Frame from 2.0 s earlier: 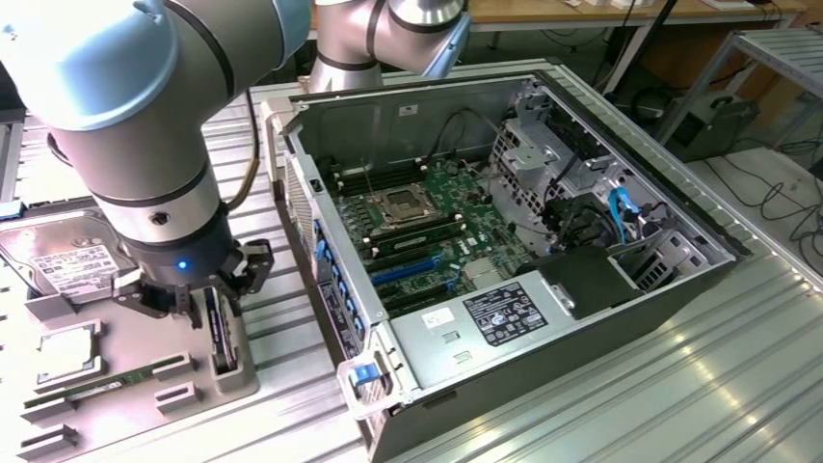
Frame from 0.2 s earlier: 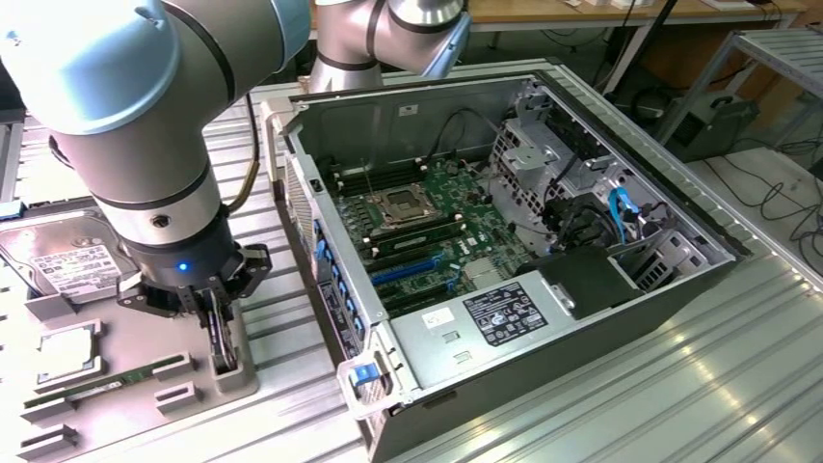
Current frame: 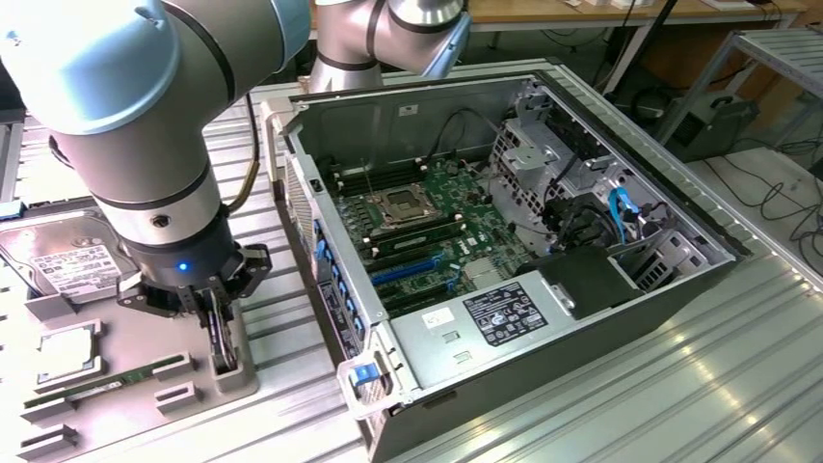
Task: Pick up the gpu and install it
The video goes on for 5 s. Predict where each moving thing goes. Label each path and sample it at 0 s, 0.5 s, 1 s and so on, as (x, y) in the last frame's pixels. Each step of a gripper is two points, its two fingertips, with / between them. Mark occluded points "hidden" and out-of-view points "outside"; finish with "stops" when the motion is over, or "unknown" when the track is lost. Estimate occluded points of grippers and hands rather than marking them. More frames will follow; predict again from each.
graphics card: (217, 322) (216, 320) (215, 318) (214, 315) (212, 313) (212, 310) (211, 307) (210, 305) (209, 303) (207, 300) (205, 297)
gripper: (227, 315)/(210, 320) (226, 313)/(209, 317) (225, 310)/(208, 315) (224, 308)/(207, 312) (223, 305)/(206, 310) (222, 301)/(205, 306) (222, 299)/(203, 304) (221, 298)/(203, 303) (220, 295)/(202, 300) stops

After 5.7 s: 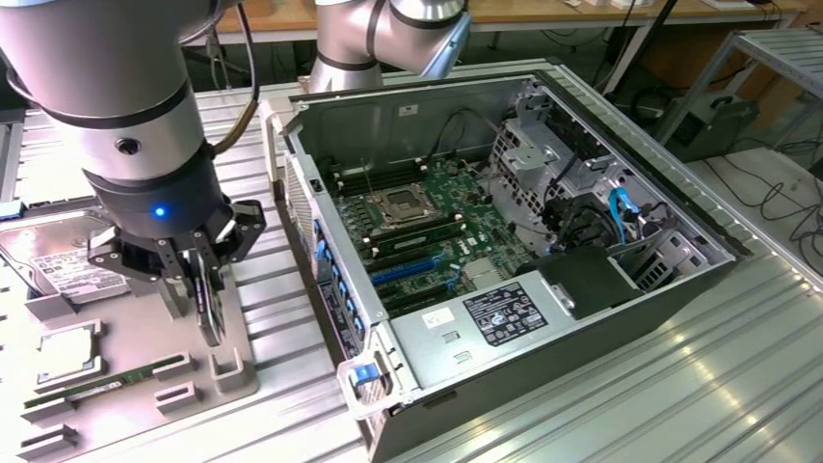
graphics card: (203, 293) (202, 290) (200, 286) (196, 274) (193, 267) (191, 260) (189, 254) (187, 250) (185, 246) (184, 241) (182, 236)
gripper: (216, 284)/(197, 289) (215, 281)/(196, 285) (214, 276)/(194, 281) (210, 265)/(189, 270) (207, 259)/(187, 264) (205, 251)/(184, 256) (203, 247)/(182, 252) (202, 243)/(180, 248) (201, 239)/(178, 243) (199, 235)/(177, 240) (198, 231)/(175, 235)

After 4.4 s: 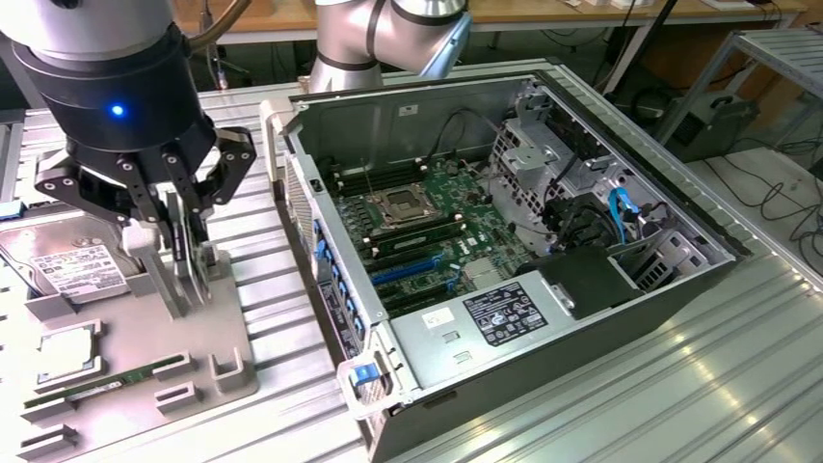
graphics card: (184, 242) (183, 237) (181, 233) (179, 226) (176, 218) (173, 211) (171, 203) (167, 193) (164, 185) (161, 177) (158, 168)
gripper: (199, 235)/(177, 240) (198, 232)/(175, 236) (197, 227)/(174, 232) (195, 222)/(172, 227) (192, 214)/(168, 219) (190, 208)/(166, 212) (187, 200)/(163, 205) (185, 193)/(159, 197) (182, 184)/(156, 189) (179, 175)/(152, 179) (176, 166)/(148, 170)

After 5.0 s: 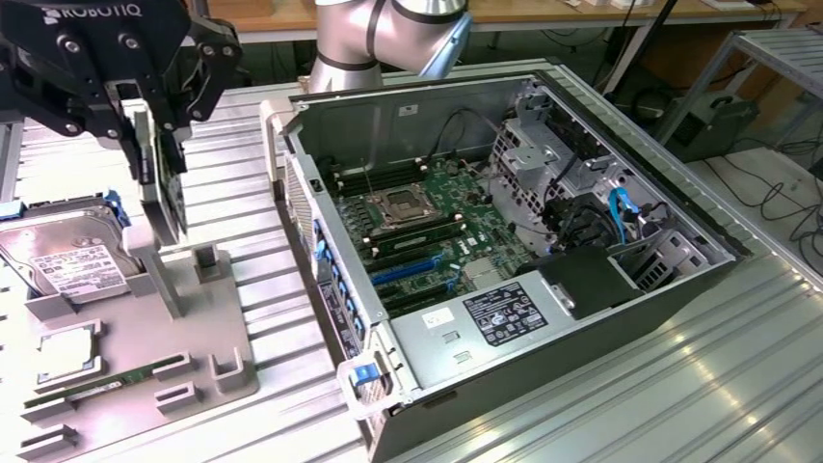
graphics card: (158, 168) (154, 157) (149, 146) (145, 134) (140, 121) (135, 109) (136, 104) (144, 102) (164, 99) (183, 96) (201, 94)
gripper: (176, 166)/(148, 170) (171, 152)/(142, 156) (166, 140)/(137, 144) (162, 127)/(132, 131) (157, 114)/(126, 118) (151, 96)/(119, 100) (151, 96)/(119, 100) (163, 95)/(131, 98) (186, 94)/(156, 97) (206, 92)/(176, 95) (221, 91)/(191, 94)

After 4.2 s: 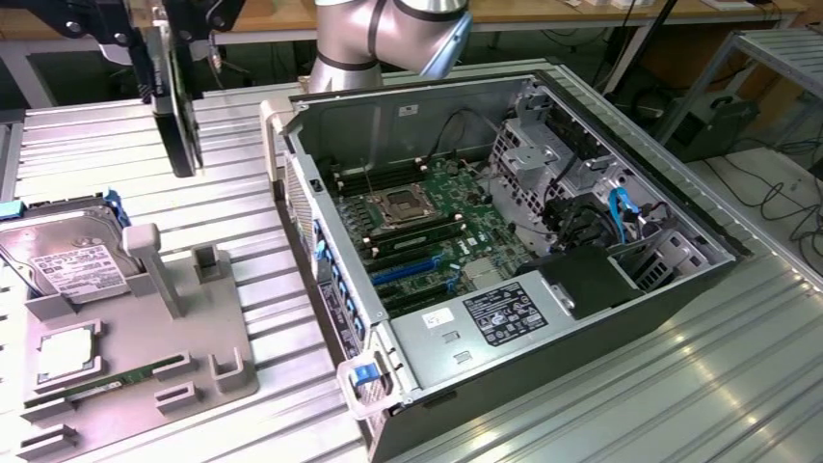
graphics card: (172, 98) (190, 95) (208, 93) (225, 90) (243, 87) (259, 86) (275, 84) (290, 83) (305, 82) (320, 81) (335, 80)
gripper: (195, 93)/(164, 96) (212, 92)/(182, 95) (228, 91)/(199, 94) (246, 90)/(218, 93) (259, 89)/(232, 92) (274, 88)/(247, 91) (289, 87)/(263, 90) (304, 86)/(278, 89) (317, 85)/(292, 88) (330, 84)/(306, 86) (344, 83)/(321, 85)

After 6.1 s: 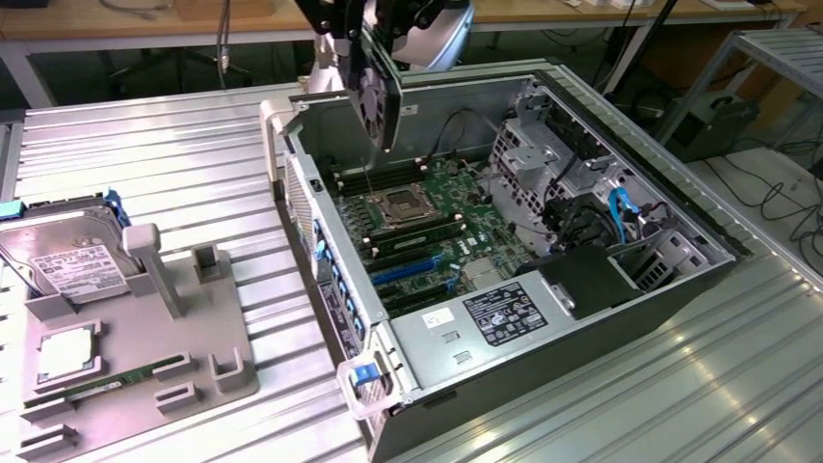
graphics card: (372, 78) (386, 77) (399, 75) (413, 74) (426, 72) (438, 71) (451, 69) (461, 69) (471, 68) (481, 68) (491, 67)
gripper: (378, 80)/(356, 82) (391, 78)/(369, 81) (404, 77)/(383, 79) (418, 76)/(397, 78) (431, 74)/(411, 77) (445, 73)/(426, 75) (457, 72)/(438, 74) (471, 70)/(452, 72) (485, 69)/(467, 71) (501, 69)/(483, 71) (501, 69)/(484, 70)

